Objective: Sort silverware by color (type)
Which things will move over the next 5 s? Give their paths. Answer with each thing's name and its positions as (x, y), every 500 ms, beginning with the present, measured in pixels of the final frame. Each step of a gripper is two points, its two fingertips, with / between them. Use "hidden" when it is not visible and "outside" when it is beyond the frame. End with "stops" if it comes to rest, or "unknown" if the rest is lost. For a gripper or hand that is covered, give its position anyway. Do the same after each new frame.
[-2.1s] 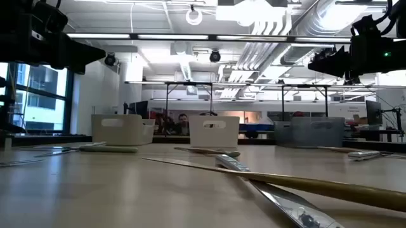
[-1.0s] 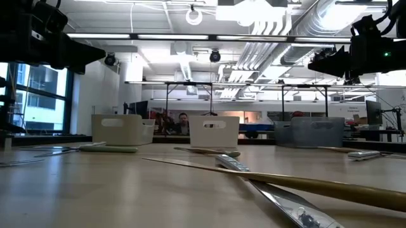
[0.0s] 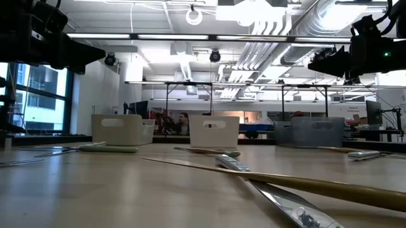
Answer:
white-handled utensil: (372, 155) (372, 155) (372, 155) (372, 155) (372, 155) (372, 155) (372, 155) (365, 154) (350, 153) (314, 141) (266, 122)
robot's right gripper: (308, 68)/(308, 68) (308, 68)/(308, 68) (310, 45)/(310, 45) (296, 71)/(296, 71) (272, 77)/(272, 77) (285, 88)/(285, 89) (387, 153)/(366, 150) (368, 159)/(354, 155) (346, 159)/(337, 156) (319, 154)/(319, 154) (223, 80)/(224, 80)

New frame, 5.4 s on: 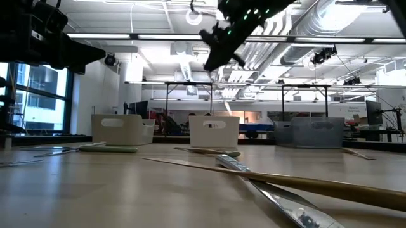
white-handled utensil: (227, 108) (211, 117) (213, 127) stops
gold knife: (357, 153) (347, 153) (342, 152) stops
robot's left gripper: (104, 54)/(104, 54) (104, 54)/(104, 54) (104, 54)/(104, 54) (104, 54)/(104, 54) (104, 54)/(104, 54) (105, 52)/(105, 52) (106, 48)/(106, 48) (116, 66)/(115, 65) (116, 102)/(114, 100) (108, 139)/(101, 139) (98, 156)/(92, 157)
robot's right gripper: (203, 71)/(204, 72) (199, 106)/(200, 107) (194, 111)/(198, 112) (188, 98)/(188, 98) (194, 78)/(194, 78) (218, 72)/(218, 72) stops

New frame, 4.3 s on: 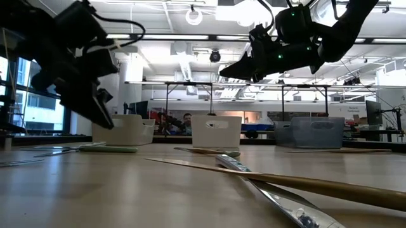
green-handled knife: (81, 149) (81, 149) (83, 147) (90, 145) (97, 146) (97, 149) (96, 149) (96, 149) (96, 149) stops
white-handled knife: (75, 149) (75, 149) (75, 149) (77, 149) (80, 149) (81, 149) (81, 149) (81, 149) (82, 149) (84, 149) (86, 149)
robot's left gripper: (111, 129)/(107, 128) (102, 149)/(94, 150) (100, 155)/(97, 155) (110, 143)/(108, 143) (124, 140)/(124, 140) (114, 144)/(110, 143) (110, 146)/(103, 146) (109, 143)/(103, 143) (100, 150)/(95, 151) (102, 155)/(99, 156) (104, 152)/(103, 152)
robot's right gripper: (219, 74)/(219, 74) (219, 74)/(219, 74) (219, 74)/(219, 74) (220, 79)/(220, 79) (225, 94)/(225, 94) stops

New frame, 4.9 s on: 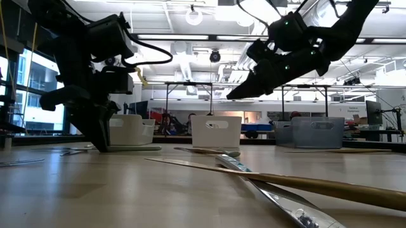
green-handled knife: (98, 149) (103, 149) (108, 149) (113, 149) (112, 149) (112, 149) (112, 149) (115, 149) (145, 129) (174, 108) (213, 111)
white-handled knife: (85, 149) (88, 149) (90, 148) (93, 148) stops
robot's left gripper: (104, 152)/(103, 152) (109, 150)/(108, 150) (115, 147)/(114, 147) (120, 144)/(120, 144) (129, 140)/(129, 140) (131, 139)/(131, 139) (133, 137)/(133, 137) (132, 110)/(132, 110) (121, 77)/(121, 77) (109, 85)/(109, 85) (107, 76)/(107, 76)
robot's right gripper: (226, 97)/(226, 97) (201, 90)/(202, 94) (171, 134)/(175, 136) (167, 146)/(171, 146) (171, 150)/(174, 150) (166, 147)/(168, 146) (157, 159)/(161, 157) (166, 164)/(167, 164) (168, 151)/(170, 151) (181, 114)/(182, 114) (259, 75)/(259, 75)

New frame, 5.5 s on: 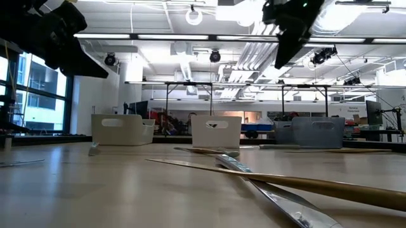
green-handled knife: (266, 147) (266, 147) (266, 147) (268, 145) (277, 137) (295, 121) (313, 105) (312, 120) (317, 119) (321, 114) (319, 115)
robot's right gripper: (275, 71)/(276, 71) (266, 131)/(264, 130) (265, 149)/(263, 148) (266, 154)/(265, 154) (269, 139)/(268, 139) (287, 109)/(287, 110) (308, 107)/(308, 107) (309, 121)/(309, 121) (314, 121)/(315, 121) (317, 111)/(317, 111) (315, 117)/(316, 117)

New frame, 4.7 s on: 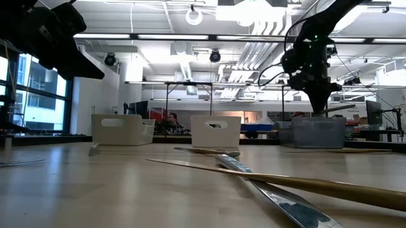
green-handled knife: (322, 112) (318, 117) (314, 126) stops
robot's left gripper: (103, 76)/(103, 76) (103, 76)/(103, 76) (102, 76)/(102, 76) (104, 78)/(104, 78) (117, 85)/(117, 85) (137, 103)/(137, 103) (158, 105)/(158, 105) (190, 119)/(187, 120) (205, 139)/(200, 141) (198, 144)/(192, 147) (194, 146)/(189, 149)
robot's right gripper: (318, 113)/(319, 113) (313, 119)/(314, 120) (306, 118)/(309, 119) (283, 85)/(283, 85) (267, 66)/(267, 66) (265, 58)/(265, 58) (260, 61)/(260, 61) (249, 75)/(249, 75) stops

